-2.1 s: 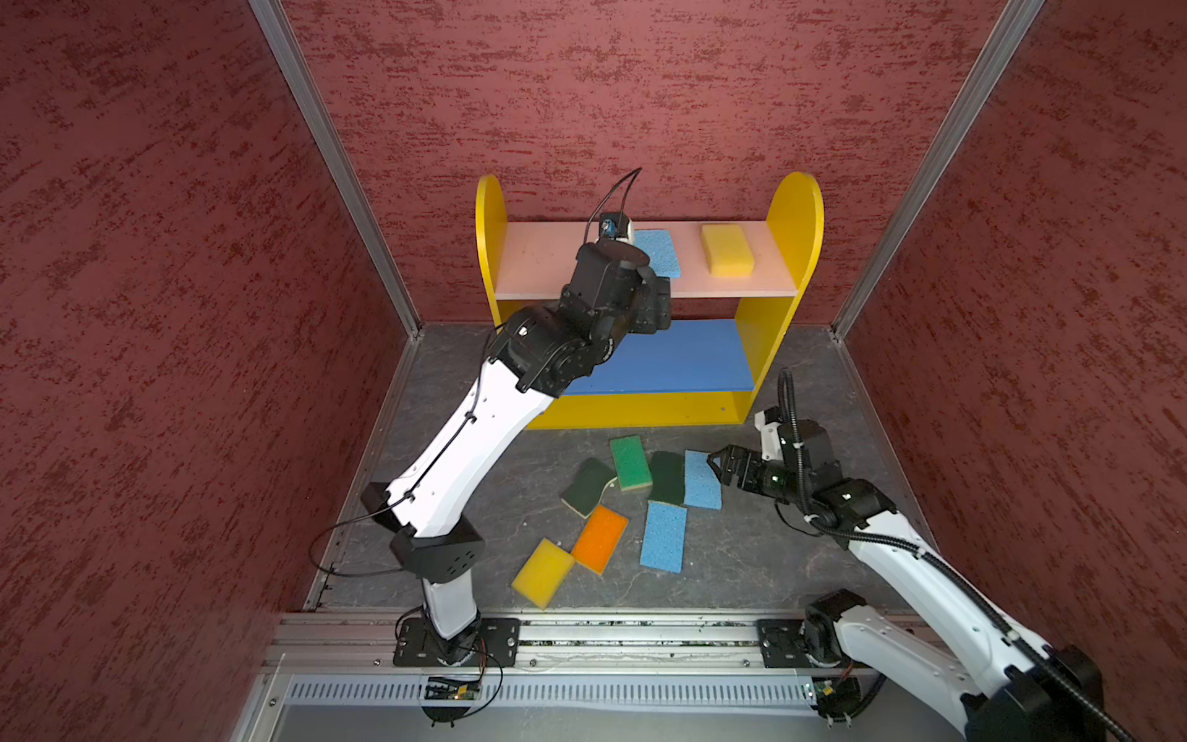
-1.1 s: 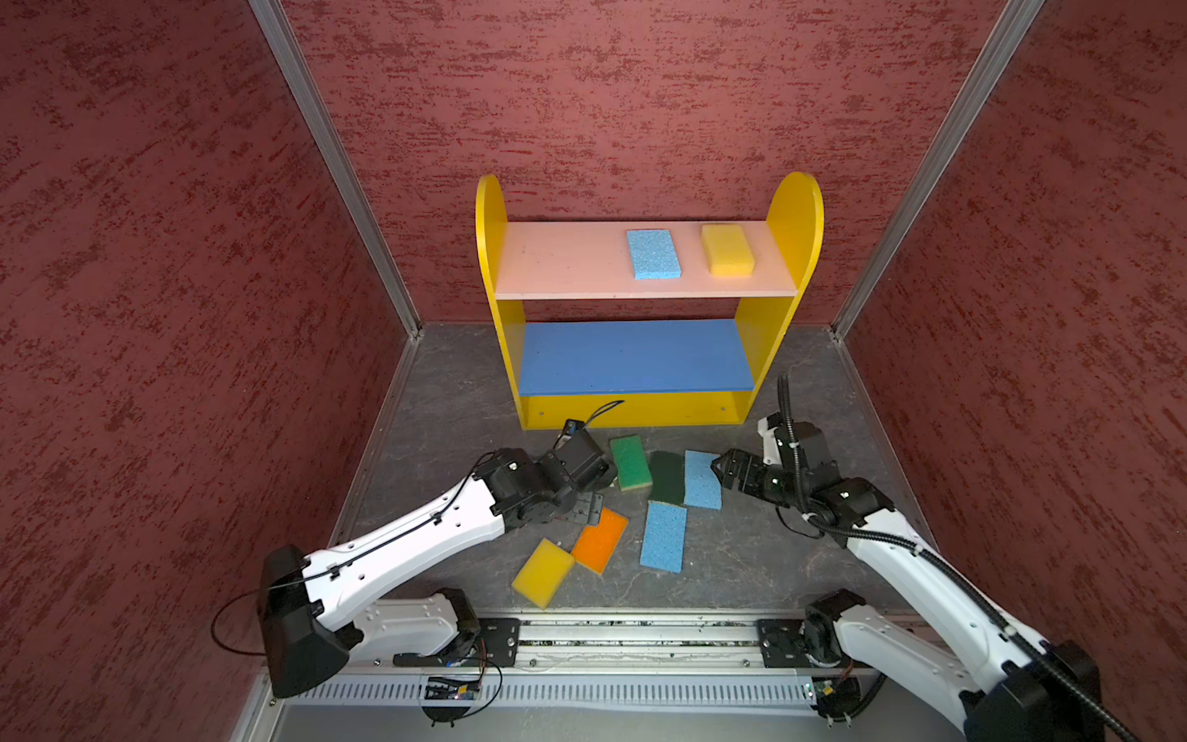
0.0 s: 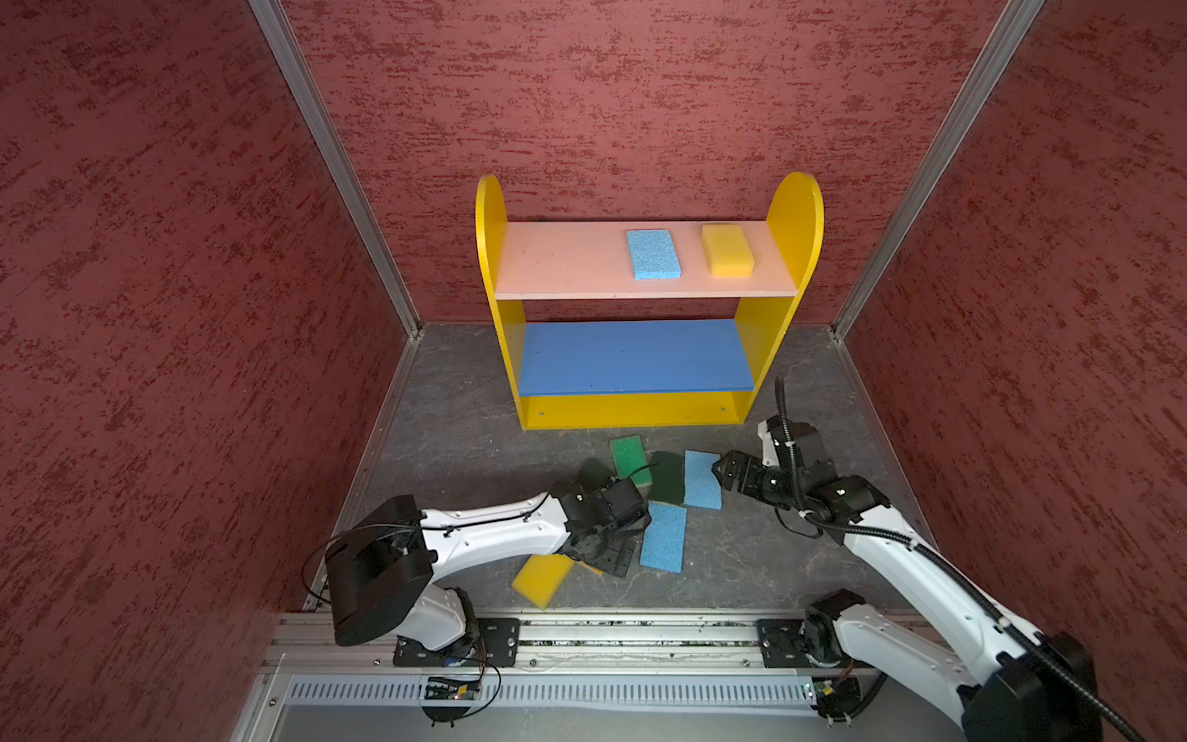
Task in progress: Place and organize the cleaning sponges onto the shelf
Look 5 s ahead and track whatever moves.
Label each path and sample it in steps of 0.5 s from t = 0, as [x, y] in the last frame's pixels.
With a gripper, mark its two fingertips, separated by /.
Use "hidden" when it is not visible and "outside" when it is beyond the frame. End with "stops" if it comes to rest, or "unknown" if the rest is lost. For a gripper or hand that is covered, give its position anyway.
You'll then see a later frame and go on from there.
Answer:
orange sponge: [599, 540] [599, 540] [599, 540] hidden hidden hidden [622, 395] [604, 324] [585, 266] [575, 239] [571, 240]
robot's left gripper: [578, 544]/[621, 561] [573, 539]/[615, 555] [577, 544]/[615, 560] [584, 546]/[614, 560] [597, 522]/[626, 534] [606, 469]/[637, 482] [592, 411]/[626, 424] [574, 340]/[610, 350] [559, 292]/[596, 298] [546, 263]/[582, 266] [536, 256]/[573, 257]

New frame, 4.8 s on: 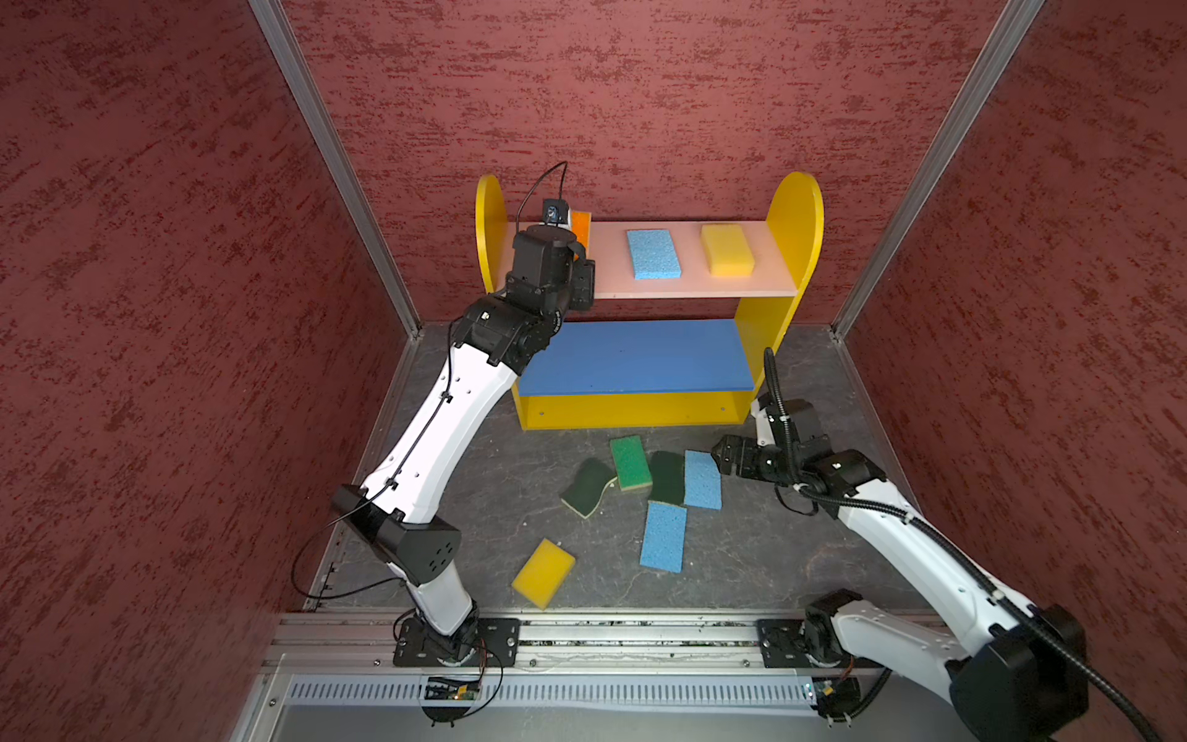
robot's left gripper: [547, 261]/[583, 264] [536, 258]/[572, 258] [537, 262]/[578, 262] [537, 262]/[579, 262] [542, 262]/[585, 262] [547, 266]/[594, 268] [516, 265]/[569, 266] [489, 367]/[540, 366] [499, 463]/[543, 460] [521, 485]/[563, 482] [560, 498]/[602, 509]
robot's right gripper: [713, 452]/[754, 458] [712, 453]/[753, 459] [712, 452]/[754, 459] [712, 452]/[754, 459] [713, 451]/[754, 458] [714, 450]/[755, 456] [714, 448]/[755, 455] [715, 454]/[756, 462] [716, 478]/[754, 491] [687, 490]/[724, 502] [676, 487]/[713, 499]

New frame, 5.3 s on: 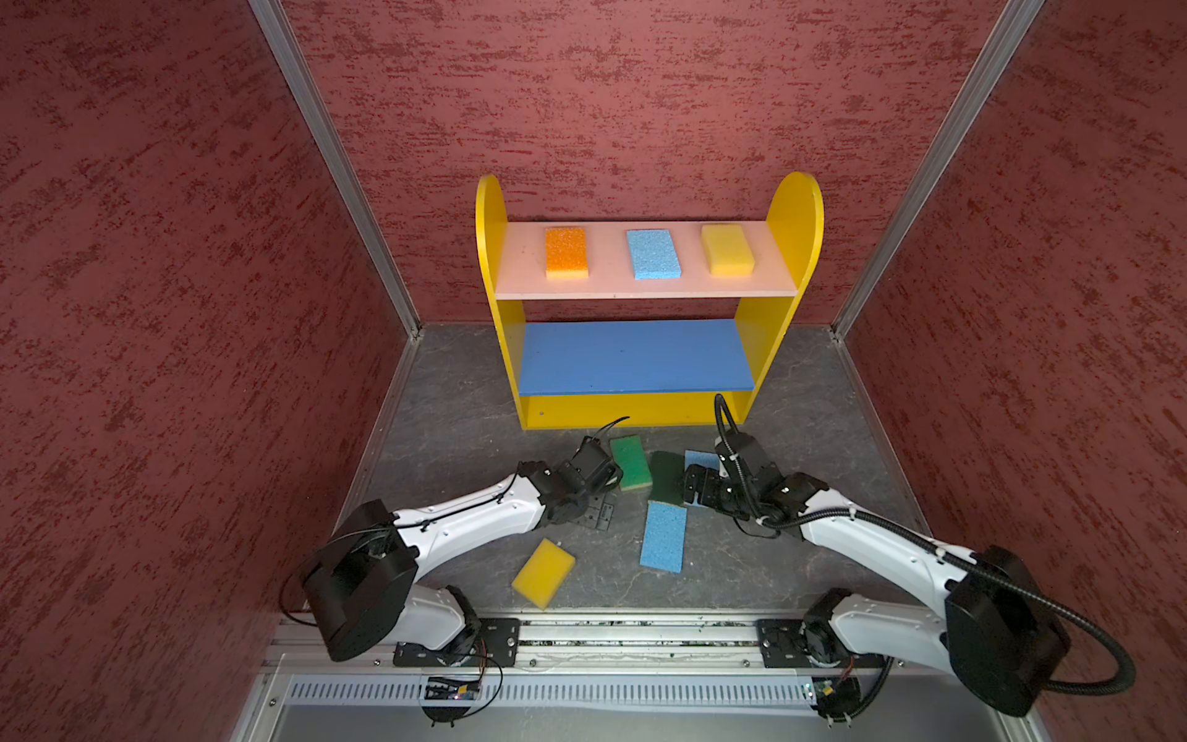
dark green scouring sponge: hidden hidden hidden hidden [571, 391] [574, 361] stops
robot's left gripper: [562, 496]/[604, 509] [563, 495]/[602, 510] [566, 497]/[597, 508] [563, 480]/[594, 487] [550, 424]/[583, 423] [554, 387]/[586, 382] [551, 376]/[582, 370] [546, 372]/[577, 366] [548, 371]/[579, 364] stops

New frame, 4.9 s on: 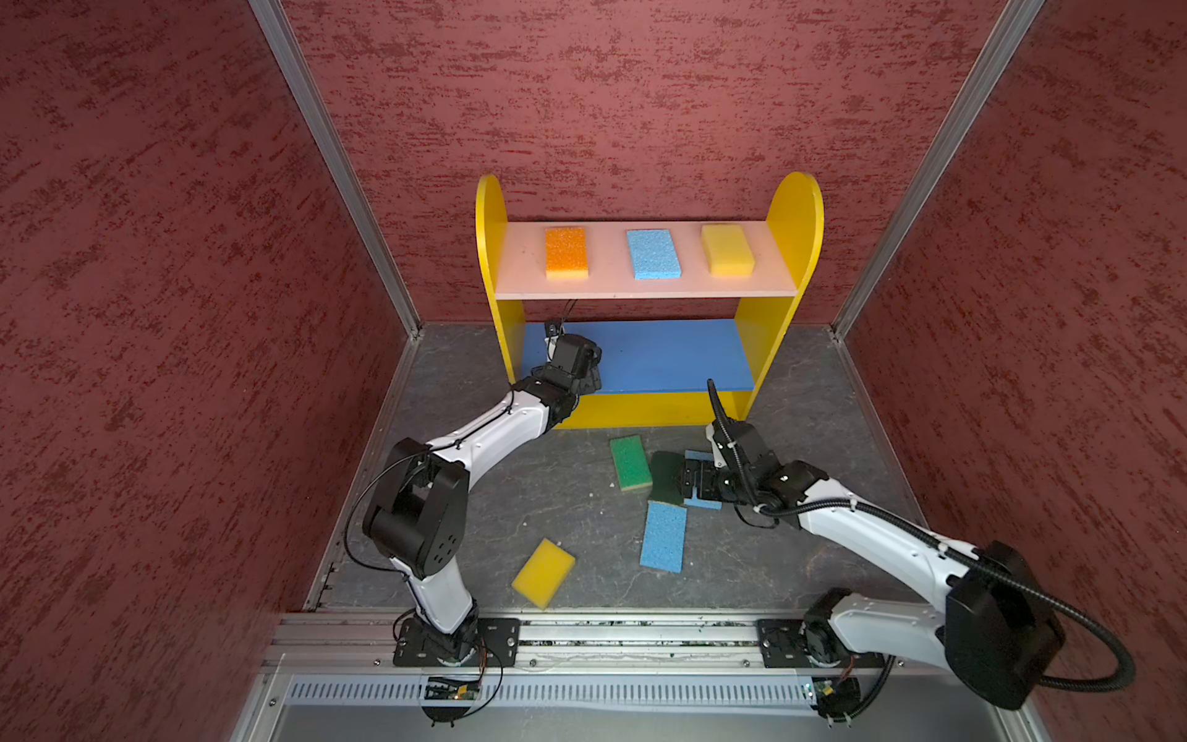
yellow sponge: [543, 573] [543, 573] [543, 573] [543, 573] [543, 573] hidden hidden [586, 534] hidden hidden hidden
robot's left gripper: [551, 372]/[587, 365] [538, 375]/[579, 367] [513, 463]/[560, 459] [507, 549]/[557, 556] [518, 574]/[568, 584] [515, 581]/[565, 591] [535, 573]/[564, 579] [567, 541]/[600, 542] [564, 539]/[611, 544] [560, 540]/[604, 554] [566, 537]/[607, 553]
robot's right gripper: [673, 478]/[713, 482] [676, 477]/[715, 480] [681, 479]/[721, 483] [682, 481]/[721, 485] [681, 483]/[720, 487] [681, 482]/[720, 486] [680, 482]/[719, 486] [684, 482]/[724, 485] [690, 488]/[730, 491] stops

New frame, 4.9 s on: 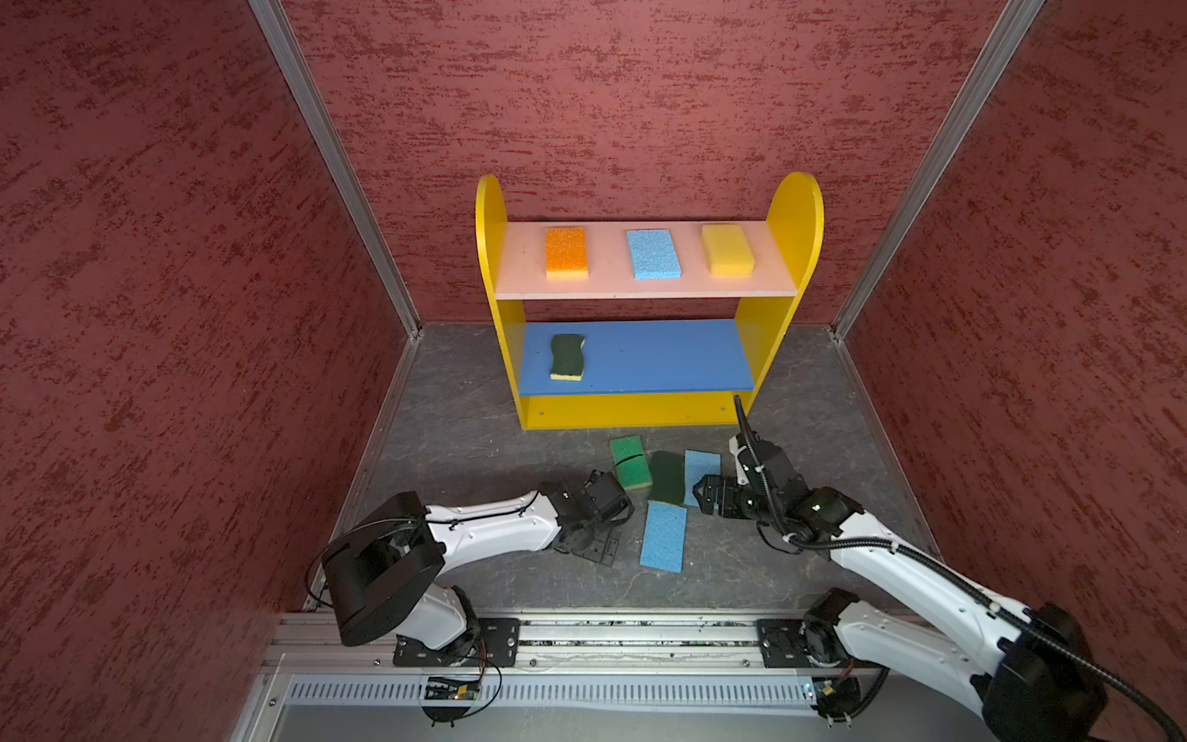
robot's left gripper: [566, 534]/[608, 549] [566, 543]/[602, 557] [571, 531]/[602, 537] [603, 463]/[634, 463] [633, 412]/[663, 409] [635, 387]/[665, 386] [633, 372]/[663, 371] stops
robot's right gripper: [694, 490]/[735, 493] [696, 492]/[737, 495] [704, 488]/[746, 489] [703, 469]/[745, 465] [704, 467]/[746, 462] stops

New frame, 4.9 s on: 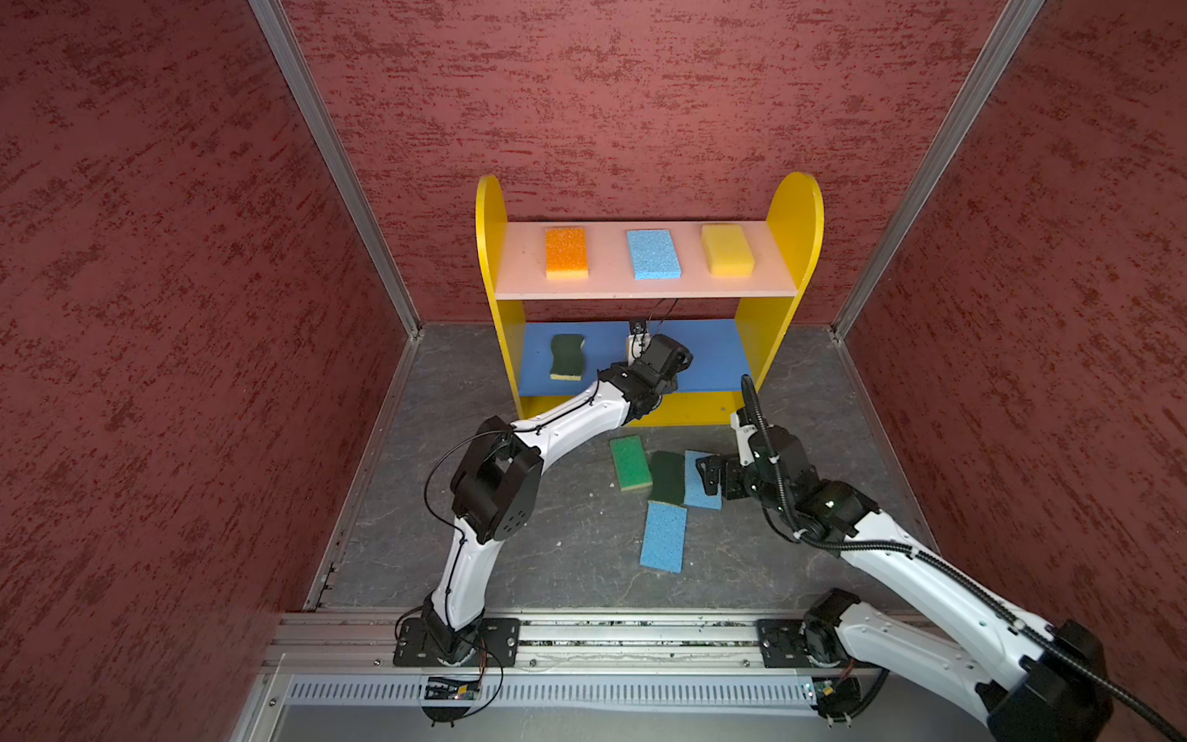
robot's left gripper: [626, 368]/[662, 364] [620, 376]/[659, 375] [605, 385]/[647, 385] [555, 413]/[598, 408] [536, 440]/[579, 434] [532, 445]/[575, 437] [526, 450]/[568, 441] [522, 451]/[563, 440] [520, 454]/[561, 443] stops
robot's right gripper: [697, 463]/[740, 457] [696, 464]/[738, 458] [698, 462]/[740, 459] [700, 466]/[742, 471] [702, 491]/[743, 501] [697, 496]/[737, 505] [697, 495]/[728, 501] [711, 495]/[744, 501] [701, 493]/[745, 493] stops

